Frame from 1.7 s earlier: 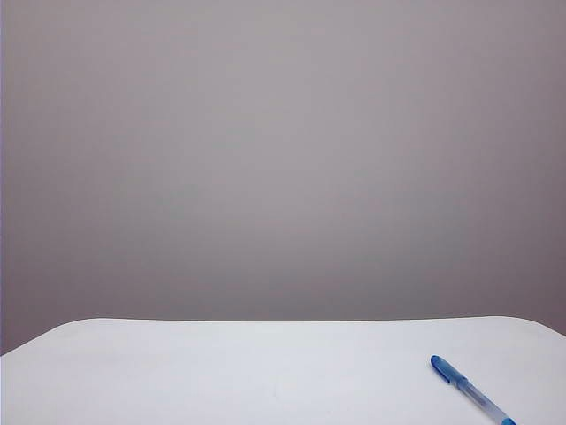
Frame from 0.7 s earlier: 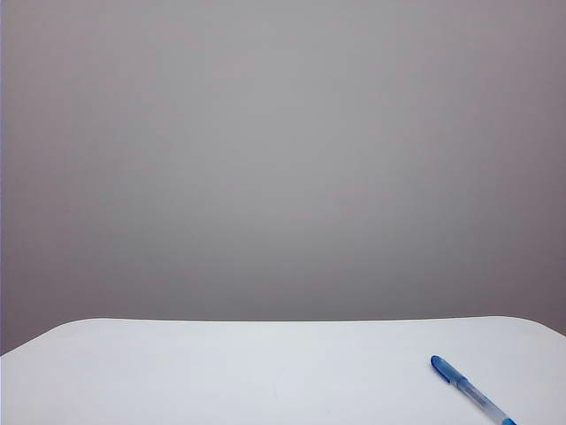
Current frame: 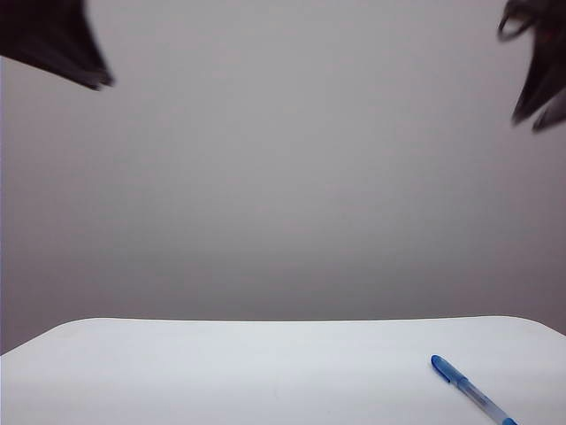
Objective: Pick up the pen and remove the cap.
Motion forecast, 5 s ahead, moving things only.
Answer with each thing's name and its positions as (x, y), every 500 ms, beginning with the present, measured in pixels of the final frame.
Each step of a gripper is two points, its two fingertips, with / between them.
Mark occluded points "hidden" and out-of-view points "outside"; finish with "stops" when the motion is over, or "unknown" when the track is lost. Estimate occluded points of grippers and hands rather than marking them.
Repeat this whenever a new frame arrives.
blue pen: (478, 396) (478, 396) (478, 396) (478, 394) (478, 391) (410, 172) hidden hidden hidden hidden hidden
clear and blue pen cap: (448, 371) (448, 371) (448, 371) (445, 370) (438, 368) (378, 153) hidden hidden hidden hidden hidden
robot's left gripper: (97, 89)/(109, 85) (181, 151)/(191, 149) (181, 161)/(202, 157) (183, 160)/(204, 156) (183, 160)/(204, 156) (206, 118)/(253, 89) outside outside outside outside outside
robot's right gripper: (513, 120)/(531, 127) (468, 259)/(512, 266) (480, 378)/(526, 379) (462, 387)/(505, 385) (472, 394)/(476, 394) (376, 164)/(379, 166) outside outside outside stops

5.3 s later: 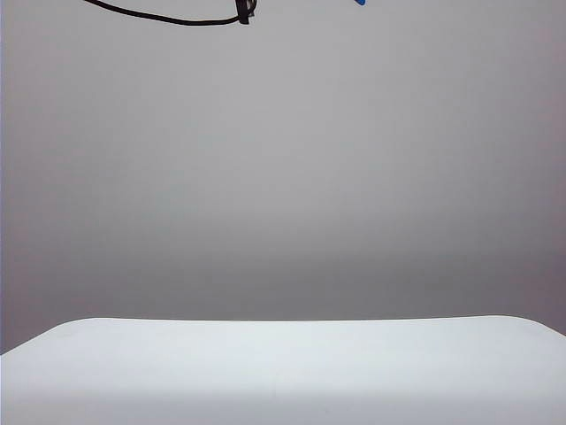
blue pen: hidden hidden hidden hidden (360, 1) (359, 26) (404, 113) (426, 224) (442, 327) (450, 358) (446, 378)
clear and blue pen cap: hidden hidden hidden hidden hidden hidden (192, 130) (119, 252) (91, 357) (124, 384) (109, 377)
robot's left gripper: outside outside outside outside outside outside (196, 143)/(201, 139) (118, 248)/(124, 248) (96, 372)/(104, 372) (133, 388)/(142, 391) (109, 380)/(172, 401)
robot's right gripper: outside outside outside outside outside (346, 27)/(348, 34) (395, 121)/(399, 124) (419, 260)/(423, 261) (440, 339)/(444, 338) (452, 374)/(456, 373) (445, 394)/(462, 390)

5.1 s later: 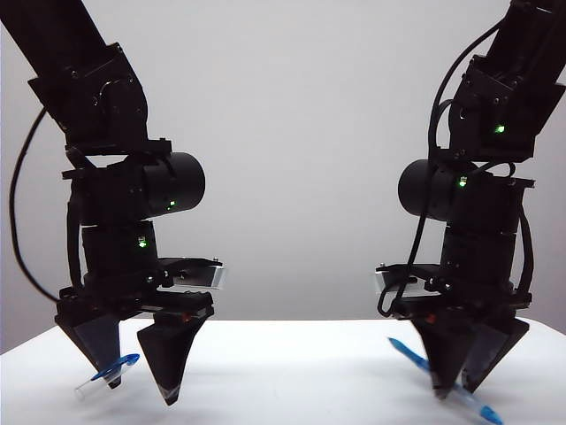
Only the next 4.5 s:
blue pen: (446, 382) (440, 388) (439, 396) stops
clear and blue pen cap: (107, 376) (128, 387) (159, 404) (163, 409) stops
robot's left gripper: (113, 382)/(168, 400) (120, 388)/(180, 406) (125, 376)/(182, 398) (133, 285)/(188, 298) (47, 67)/(110, 70) outside outside outside outside outside
robot's right gripper: (440, 393)/(464, 389) (437, 394)/(473, 384) (415, 367)/(455, 361) (403, 304)/(444, 311) (453, 81)/(497, 97) outside outside outside outside outside

